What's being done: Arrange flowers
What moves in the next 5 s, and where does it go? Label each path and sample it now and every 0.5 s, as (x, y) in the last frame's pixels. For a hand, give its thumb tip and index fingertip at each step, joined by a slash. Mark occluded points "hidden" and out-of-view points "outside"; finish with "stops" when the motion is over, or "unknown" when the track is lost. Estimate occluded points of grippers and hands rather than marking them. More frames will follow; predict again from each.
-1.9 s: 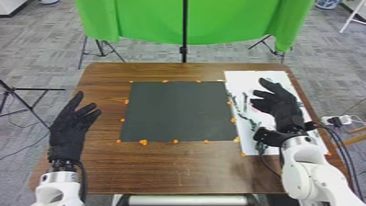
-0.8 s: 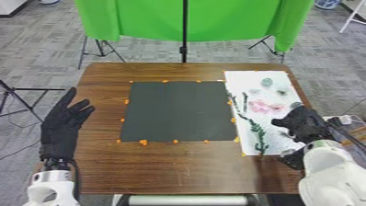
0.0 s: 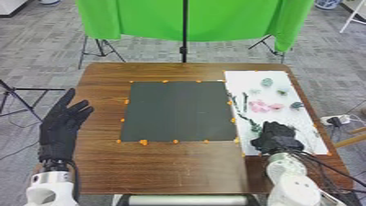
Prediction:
green leafy sprig: (259, 138) (255, 134) (240, 123) (186, 117) (141, 115) (148, 119) (148, 124) stops
left: (73, 90)/(87, 102) (70, 90)/(85, 103) (63, 90)/(78, 103) (63, 77)/(78, 91) (70, 60)/(85, 75) (76, 55)/(91, 70) (73, 59)/(89, 75) (60, 74)/(76, 89) (53, 86)/(69, 100) stops
right: (252, 142)/(265, 129) (249, 134)/(253, 125) (237, 125)/(242, 117) (184, 120)/(188, 111) (140, 116)/(143, 107) (146, 115)/(149, 106) (141, 115)/(146, 104) (170, 91)/(184, 80) (260, 100)/(280, 92) (297, 137)/(314, 127) (299, 143)/(309, 133)

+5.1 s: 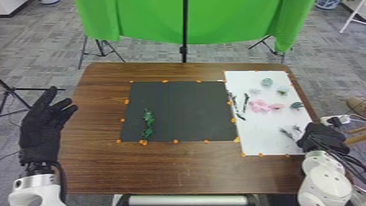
thin branched sprig with olive tufts: (301, 137) (301, 128) (253, 127) (206, 125) (168, 125) (172, 127) stops
left: (54, 88)/(70, 101) (51, 89)/(67, 102) (49, 86)/(66, 99) (47, 82)/(64, 96) (47, 80)/(64, 94) (52, 81)/(68, 95) (54, 81)/(70, 95) (55, 82)/(71, 95) (52, 86)/(68, 99) (53, 88)/(69, 101) (54, 88)/(71, 101)
right: (298, 143)/(308, 133) (301, 131)/(311, 122) (253, 128)/(260, 119) (205, 124)/(209, 115) (167, 122)/(168, 112) (166, 124)/(168, 114) (164, 123)/(166, 113) (159, 116)/(165, 105) (191, 97)/(203, 86) (223, 98)/(235, 88) (228, 104)/(237, 96)

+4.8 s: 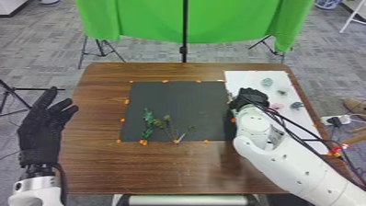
right: (228, 105)/(238, 96) (229, 103)/(234, 96) (233, 100)/(237, 90) (236, 94)/(244, 83) (235, 95)/(245, 84) (232, 101)/(240, 92) (234, 103)/(241, 94) (238, 100)/(247, 88) (235, 100)/(247, 89) (231, 102)/(239, 93) (231, 97)/(237, 90)

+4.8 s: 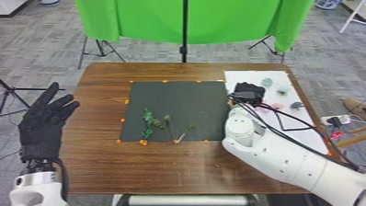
dark forked twig: (241, 105) (240, 101) (236, 98) (222, 109) (205, 126) stops
large pink flower: (261, 106) hidden hidden (261, 106) (261, 106) (261, 106) (261, 106) (261, 106) hidden hidden (146, 99)
left: (55, 84)/(72, 97) (54, 85)/(70, 99) (53, 87)/(69, 100) (54, 87)/(70, 100) (55, 88)/(71, 101) (54, 87)/(71, 101) (51, 84)/(69, 98) (49, 82)/(67, 96) (48, 83)/(66, 96) (47, 84)/(64, 98) (45, 76)/(63, 90)
right: (230, 100)/(236, 94) (233, 93)/(239, 85) (232, 88)/(239, 79) (218, 99)/(226, 89) (206, 120)/(213, 112) (210, 118)/(220, 110) (233, 110)/(245, 99) (251, 105)/(264, 94) (248, 106)/(256, 96) (240, 100)/(246, 91) (161, 98)/(162, 89)

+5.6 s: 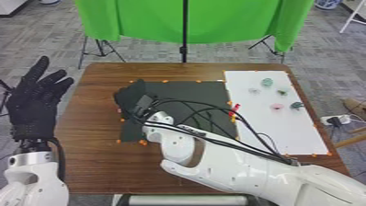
large pink flower: (126, 111) (129, 123) (130, 129) stops
small pink flower: (277, 107) (277, 107) (277, 107) (277, 107) (277, 107) hidden (211, 91) (168, 91) (149, 101) (148, 106) (148, 109)
left: (45, 58)/(64, 73) (45, 63)/(63, 78) (43, 75)/(61, 89) (42, 84)/(60, 97) (47, 87)/(65, 100) (51, 89)/(68, 102) (52, 90)/(69, 103) (79, 86)/(93, 97) (89, 64)/(102, 77) (80, 68)/(94, 81) (69, 80)/(83, 92)
right: (119, 105)/(117, 96) (121, 105)/(125, 94) (146, 94)/(152, 81) (230, 89)/(241, 77) (271, 105)/(282, 94) (270, 107)/(278, 97) (234, 98)/(238, 88) (166, 94)/(166, 84) (147, 102)/(146, 91) (148, 96)/(151, 83) (150, 86)/(159, 71)

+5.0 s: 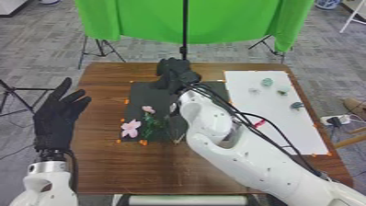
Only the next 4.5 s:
dark blue-green flower head: (297, 106) hidden hidden hidden hidden hidden hidden hidden hidden (160, 120)
left: (69, 80)/(83, 92) (63, 89)/(78, 101) (79, 83)/(93, 96) (72, 82)/(87, 95) (66, 83)/(83, 95) (65, 83)/(81, 96) (66, 83)/(82, 96) (70, 80)/(85, 93) stops
right: (150, 86)/(159, 71) (248, 89)/(259, 78) (267, 98)/(280, 88) (278, 99)/(290, 89) (283, 97)/(293, 88) (257, 91)/(264, 82) (182, 103)/(183, 92) (154, 113)/(155, 102) (151, 114)/(153, 103) (147, 107)/(154, 94)

